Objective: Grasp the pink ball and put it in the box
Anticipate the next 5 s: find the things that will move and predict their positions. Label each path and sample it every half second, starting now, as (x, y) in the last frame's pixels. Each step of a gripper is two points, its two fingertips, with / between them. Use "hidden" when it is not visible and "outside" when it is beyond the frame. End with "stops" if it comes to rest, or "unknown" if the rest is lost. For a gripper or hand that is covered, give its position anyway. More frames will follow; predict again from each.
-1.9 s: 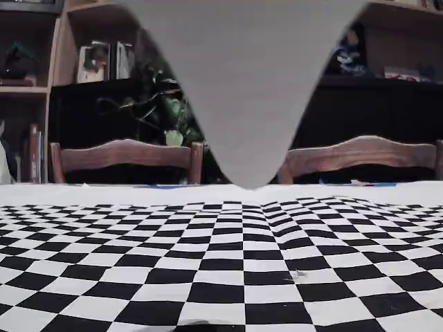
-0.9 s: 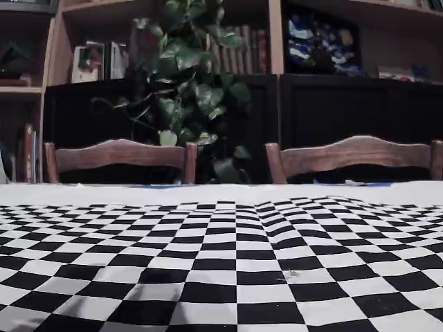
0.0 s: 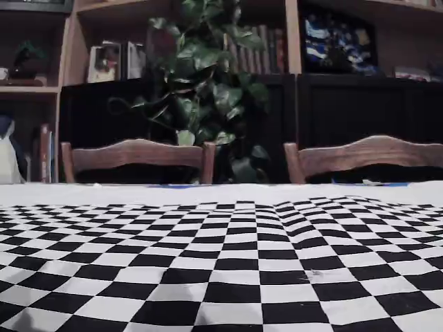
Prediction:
pink ball: hidden hidden hidden hidden (37, 230) (101, 229) (154, 229) (165, 229) (177, 229) (182, 229) (186, 229)

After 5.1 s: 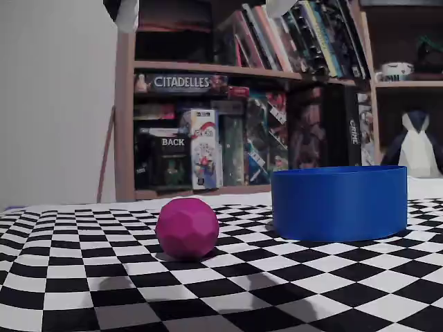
robot gripper: (127, 29)/(273, 15) (125, 64)/(273, 48) (125, 92)/(272, 75) (128, 109)/(272, 93) (130, 125)/(271, 111) (134, 139)/(270, 126) (139, 152)/(269, 140) (144, 165)/(267, 154) (143, 180)/(268, 170) (144, 190)/(268, 181) (145, 198)/(268, 188)

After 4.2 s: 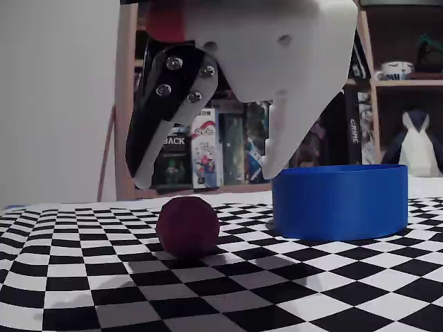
pink ball: (188, 228) (192, 227) (197, 227) (202, 227) (204, 227) (205, 226) (207, 226) (210, 227) stops
robot gripper: (143, 186)/(268, 176) (144, 193)/(268, 184) (146, 201)/(267, 191) (147, 208)/(267, 198) (149, 214)/(267, 204) (151, 220)/(266, 210) (152, 225)/(266, 216) (155, 230)/(265, 221) (156, 235)/(265, 226) (156, 240)/(264, 230) (156, 240)/(264, 230)

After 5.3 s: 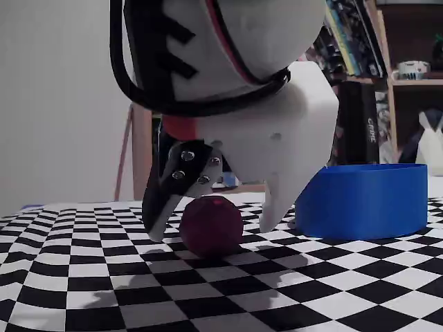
pink ball: (211, 227) (220, 224) (230, 221) (235, 201) (234, 156) (233, 118) (233, 106) (233, 92) (234, 79) (234, 70) (234, 78)
robot gripper: (156, 239)/(264, 230) (173, 238)/(265, 230) (189, 237)/(265, 229) (199, 219)/(266, 211) (198, 174)/(265, 167) (198, 137)/(264, 129) (198, 125)/(263, 117) (200, 111)/(263, 103) (202, 97)/(263, 89) (203, 87)/(262, 79) (203, 95)/(262, 88)

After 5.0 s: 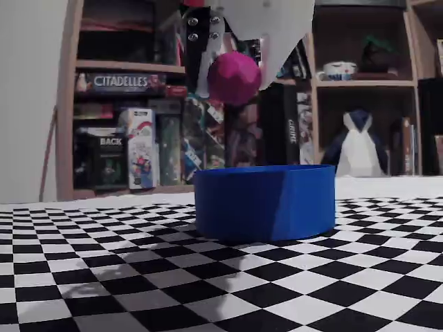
pink ball: (234, 78) (233, 83) (232, 88) (232, 95) (233, 107) (233, 120) (233, 124) (233, 128) (233, 131) (232, 158) (231, 184)
robot gripper: (203, 95)/(262, 88) (202, 100)/(261, 93) (202, 104)/(260, 97) (202, 110)/(260, 103) (203, 123)/(260, 116) (204, 135)/(260, 128) (204, 138)/(260, 133) (204, 142)/(260, 137) (204, 145)/(260, 140) (197, 142)/(259, 135) (190, 139)/(257, 131)

